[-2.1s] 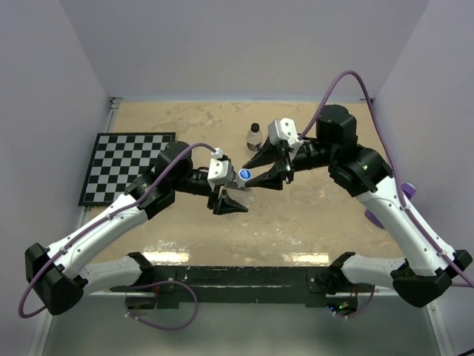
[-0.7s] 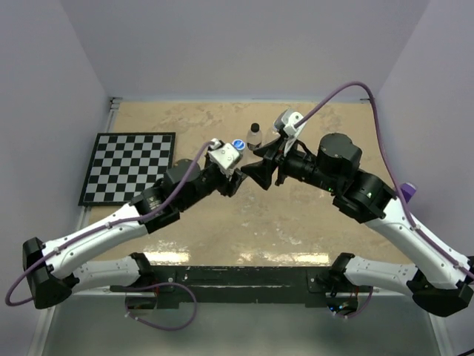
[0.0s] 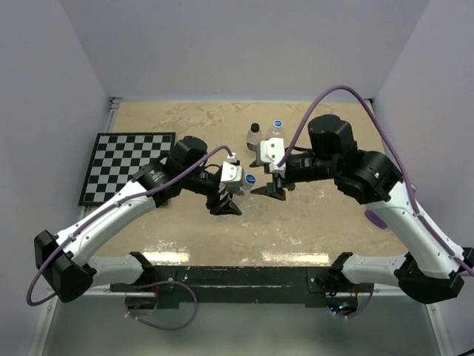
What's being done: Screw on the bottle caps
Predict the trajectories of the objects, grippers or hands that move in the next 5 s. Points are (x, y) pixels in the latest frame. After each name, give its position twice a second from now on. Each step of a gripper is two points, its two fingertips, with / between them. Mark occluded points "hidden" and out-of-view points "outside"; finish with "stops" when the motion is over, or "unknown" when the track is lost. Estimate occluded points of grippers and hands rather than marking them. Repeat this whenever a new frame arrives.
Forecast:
clear bottle with blue cap: (240, 192) (238, 195) (233, 194) (228, 194) (219, 196) (221, 185) (235, 191) (241, 197) (239, 197) (235, 197) (229, 196)
robot's left gripper: (243, 195)/(242, 212) (242, 199)/(239, 217) (241, 198)/(238, 216) (232, 187)/(237, 206) (221, 181)/(230, 196) (226, 173)/(235, 190) (242, 188)/(243, 206) (246, 197)/(243, 216) (246, 198)/(243, 217) (243, 196)/(242, 215) (231, 185)/(239, 203)
robot's right gripper: (252, 190)/(251, 166) (250, 194)/(248, 173) (246, 189)/(245, 182) (245, 187)/(246, 178) (242, 191)/(246, 185) (242, 175)/(254, 159) (261, 189)/(265, 160) (256, 192)/(255, 173) (253, 195)/(251, 179) (252, 190)/(251, 183) (251, 191)/(254, 185)

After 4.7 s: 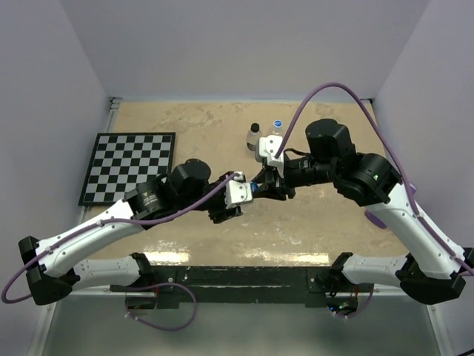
clear bottle with blue cap: (234, 197) (227, 195) (226, 191) (233, 190) (242, 191) (242, 195) (240, 196) (234, 198) (233, 199) (236, 188) (249, 182)
robot's left gripper: (240, 193)/(243, 213) (227, 181)/(237, 197) (222, 176)/(235, 188) (230, 173)/(238, 190) (245, 191)/(244, 210) (247, 195)/(244, 214) (247, 196)/(244, 215) (242, 194)/(245, 213) (235, 186)/(244, 202) (242, 179)/(254, 194) (245, 181)/(258, 196)
robot's right gripper: (252, 190)/(252, 183) (250, 187)/(254, 183) (247, 179)/(252, 176) (262, 165)/(275, 144) (256, 188)/(257, 167) (256, 193)/(255, 176) (253, 190)/(252, 181) (251, 192)/(252, 183) (253, 189)/(257, 183) (244, 178)/(255, 167) (248, 173)/(252, 168)

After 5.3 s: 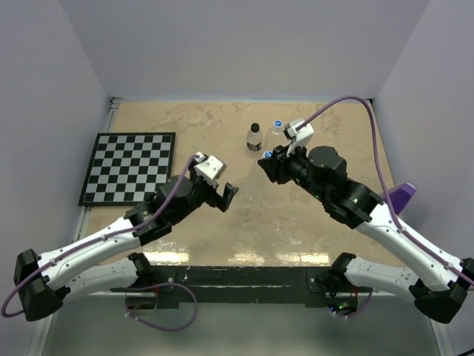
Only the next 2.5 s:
robot's left gripper: (216, 170)/(238, 188) (168, 162)/(197, 172) (152, 162)/(182, 168) (145, 161)/(175, 165) (118, 164)/(149, 163) (106, 168)/(137, 163)
robot's right gripper: (261, 160)/(268, 156) (266, 157)/(274, 154) (265, 153)/(273, 151) (260, 156)/(277, 151) (313, 129)/(345, 131) (371, 152)/(401, 162)

